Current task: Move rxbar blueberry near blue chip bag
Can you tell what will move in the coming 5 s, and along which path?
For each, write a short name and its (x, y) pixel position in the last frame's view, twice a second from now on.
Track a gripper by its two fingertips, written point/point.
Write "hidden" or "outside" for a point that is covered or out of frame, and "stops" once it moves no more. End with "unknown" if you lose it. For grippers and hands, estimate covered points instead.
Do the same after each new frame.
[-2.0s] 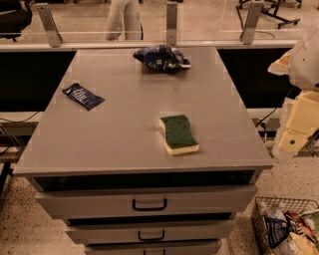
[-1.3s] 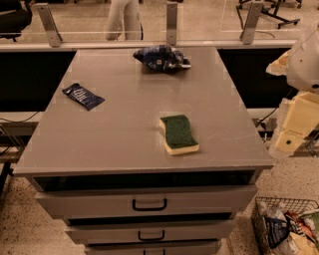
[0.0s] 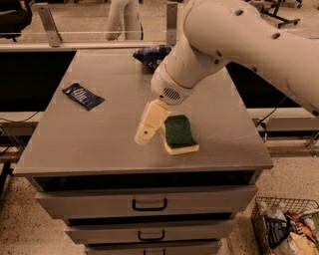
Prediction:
dark blue rxbar blueberry bar: (84, 97) (84, 97) (84, 97) (84, 97) (84, 97) (84, 97) (84, 97) (84, 95) (86, 92) (94, 85) (113, 79)
robot gripper with yellow fingers: (141, 141)/(156, 83) (126, 137)/(143, 82) (111, 132)/(131, 81) (92, 124)/(113, 79) (80, 119)/(103, 78) (72, 115)/(95, 77) (73, 109)/(92, 83) (78, 103)/(89, 89) (82, 99)/(90, 88) (92, 92)/(99, 81) (110, 86)/(117, 75)

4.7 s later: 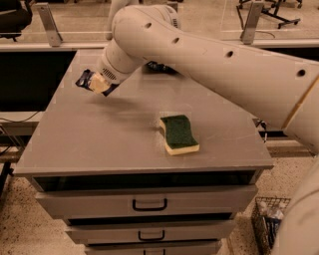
dark blue rxbar blueberry bar: (97, 83) (121, 78) (145, 73) (181, 68) (205, 71) (210, 74) (207, 76) (198, 77) (189, 76) stops
blue chip bag: (161, 58) (161, 58) (161, 58) (161, 58) (161, 58) (161, 58) (161, 58) (160, 58) (158, 57) stops
robot gripper with yellow fingers: (95, 90)/(102, 78) (118, 85)/(125, 73) (141, 80)/(148, 68) (175, 75)/(181, 64) (199, 77)/(205, 65) (204, 80)/(211, 69) (201, 82)/(208, 71) (194, 82)/(200, 71) (185, 81)/(192, 70) (182, 78)/(194, 58) (179, 75)/(196, 47)

